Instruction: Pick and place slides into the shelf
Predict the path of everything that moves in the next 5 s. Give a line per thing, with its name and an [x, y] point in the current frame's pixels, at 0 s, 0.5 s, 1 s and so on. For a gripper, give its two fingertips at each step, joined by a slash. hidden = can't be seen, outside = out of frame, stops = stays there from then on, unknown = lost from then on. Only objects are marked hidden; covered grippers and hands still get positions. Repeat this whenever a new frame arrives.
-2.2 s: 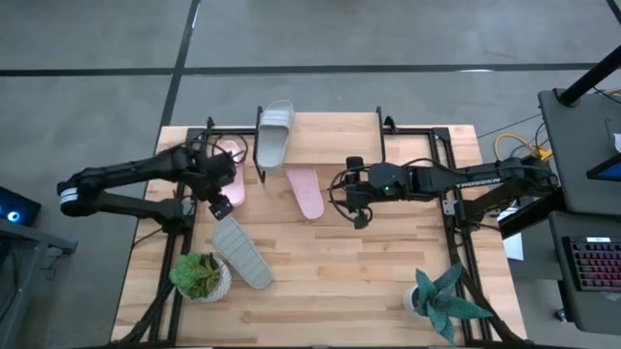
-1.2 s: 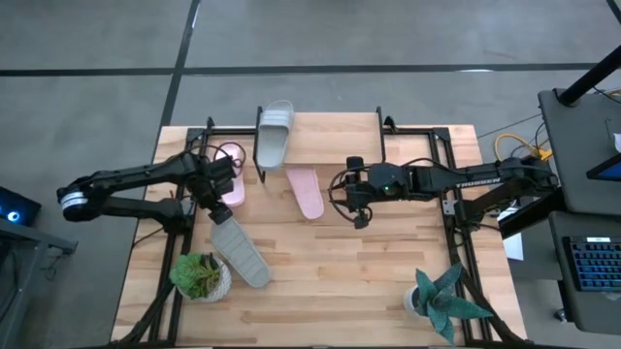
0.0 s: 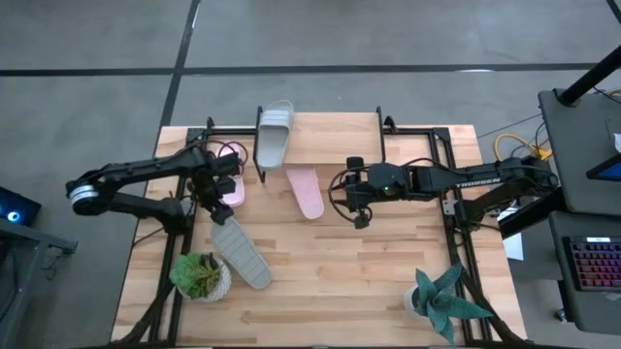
gray slide sandal: [242, 252] [242, 252] [242, 252] [243, 254] [246, 253] [256, 236] [270, 209] [283, 199] [294, 201] [313, 214] [327, 221]
robot's left gripper: [212, 211]/[221, 223] [213, 212]/[223, 222] [217, 222]/[226, 230] [220, 226]/[224, 229] [223, 229]/[224, 230] [233, 213]/[233, 213] [233, 202]/[233, 203] [245, 188]/[245, 189] [254, 190]/[254, 190] [280, 196]/[280, 196] [292, 194]/[292, 195]
robot's right gripper: [330, 200]/[329, 191] [333, 202]/[332, 193] [333, 202]/[332, 194] [333, 202]/[332, 193] [334, 196]/[333, 188] [340, 190]/[340, 181] [342, 188]/[342, 179] [342, 189]/[342, 180] [359, 207]/[358, 196] [341, 210]/[340, 199] [335, 213]/[333, 198]

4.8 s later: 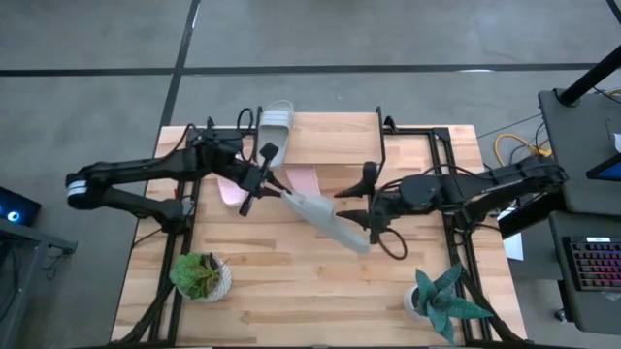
gray slide sandal: [325, 221] [329, 221] [327, 222] [326, 200] [325, 178] [322, 161] [317, 146] [316, 159] [315, 164] stops
robot's left gripper: [290, 194]/[289, 195] [294, 196]/[293, 196] [292, 196]/[292, 197] [289, 170]/[287, 182] [252, 146]/[254, 162] [242, 147]/[245, 162] [247, 145]/[251, 160] [272, 137]/[275, 150] [285, 140]/[287, 152] [287, 142]/[288, 154] [289, 146]/[290, 150]
robot's right gripper: [335, 212]/[334, 197] [333, 208]/[331, 194] [330, 206]/[330, 204] [332, 189]/[332, 189] [335, 162]/[336, 161] [325, 132]/[325, 132] [324, 125]/[324, 125] [317, 140]/[317, 139] [314, 148]/[314, 148] [313, 148]/[313, 148] [309, 150]/[309, 150]

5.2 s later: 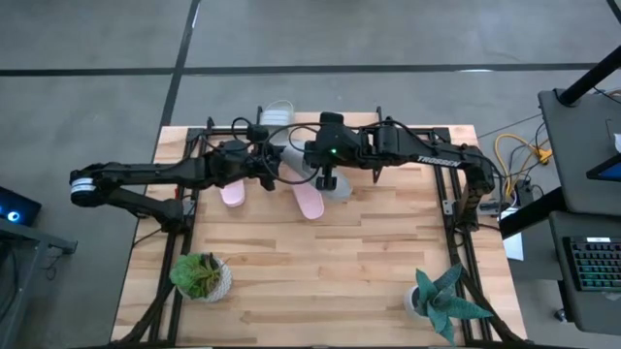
gray slide sandal: [314, 168] [312, 165] [311, 167] [311, 170] [311, 169] [312, 169] [312, 161] [311, 151] [311, 141] [324, 122] [319, 130]
robot's left gripper: [289, 147]/[289, 148] [286, 147]/[286, 148] [288, 149]/[289, 151] [290, 150]/[290, 151] [291, 149]/[291, 151] [291, 148]/[292, 155] [257, 131]/[265, 148] [245, 139]/[250, 156] [245, 140]/[249, 157] [247, 142]/[252, 159] [261, 146]/[266, 164]
robot's right gripper: [309, 150]/[309, 150] [326, 168]/[326, 161] [347, 205]/[346, 193] [342, 201]/[341, 184] [333, 193]/[333, 180] [330, 191]/[330, 188] [336, 173]/[336, 170] [328, 155]/[329, 153] [321, 155]/[322, 153] [326, 146]/[327, 144] [324, 151]/[324, 149]

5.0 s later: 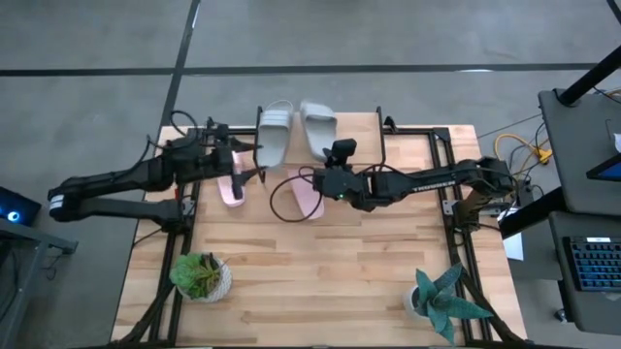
gray slide sandal: [319, 130] [317, 133] [314, 139] [312, 140] [310, 140] [313, 152] [319, 166] [321, 172] [324, 175] [325, 176] [320, 168]
robot's left gripper: [261, 146]/[266, 164] [285, 148]/[287, 165] [305, 145]/[307, 161] [309, 140]/[311, 154] [310, 146]/[310, 148] [310, 160]/[310, 162] [317, 176]/[317, 178] [318, 188]/[318, 189] [321, 193]/[321, 194] [325, 193]/[324, 194] [309, 177]/[309, 190]
robot's right gripper: [324, 151]/[324, 149] [323, 155]/[324, 153] [322, 157]/[322, 155] [320, 160]/[320, 158] [320, 162]/[321, 158] [339, 178]/[342, 163] [333, 176]/[334, 164] [327, 167]/[329, 154] [328, 163]/[329, 152] [331, 159]/[331, 157] [330, 148]/[330, 148]

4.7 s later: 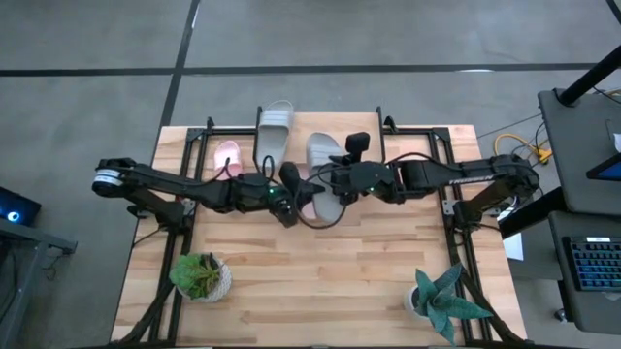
gray slide sandal: [325, 175] [317, 162] [311, 147] [306, 136] stops
robot's left gripper: [324, 190]/[323, 192] [292, 171]/[293, 189] [251, 152]/[255, 172] [243, 151]/[248, 171] [245, 153]/[249, 172] [247, 154]/[251, 173] [248, 154]/[253, 174] stops
robot's right gripper: [330, 157]/[330, 157] [328, 142]/[328, 142] [316, 133]/[316, 133] [310, 119]/[310, 119] [313, 116]/[313, 116] [314, 119]/[314, 119] [311, 119]/[311, 118] [309, 119]/[309, 119] [307, 122]/[307, 122] [308, 124]/[310, 116] [305, 123]/[307, 112]

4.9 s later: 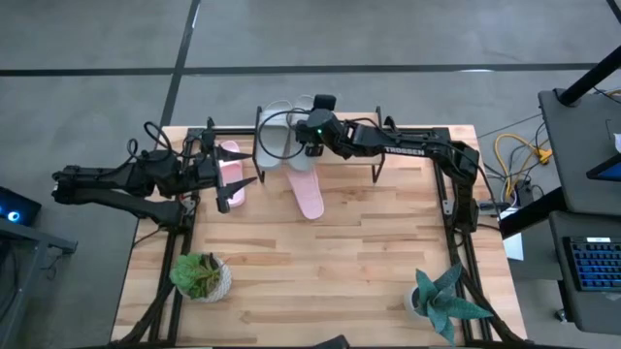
robot's right gripper: [306, 122]/[308, 112] [304, 124]/[307, 113] [308, 126]/[311, 111] [305, 133]/[308, 116] [320, 135]/[323, 122] [325, 134]/[325, 134] [325, 134]/[325, 133] [323, 134]/[323, 134] [325, 131]/[325, 129] [330, 136]/[333, 127] [332, 173]/[332, 164]

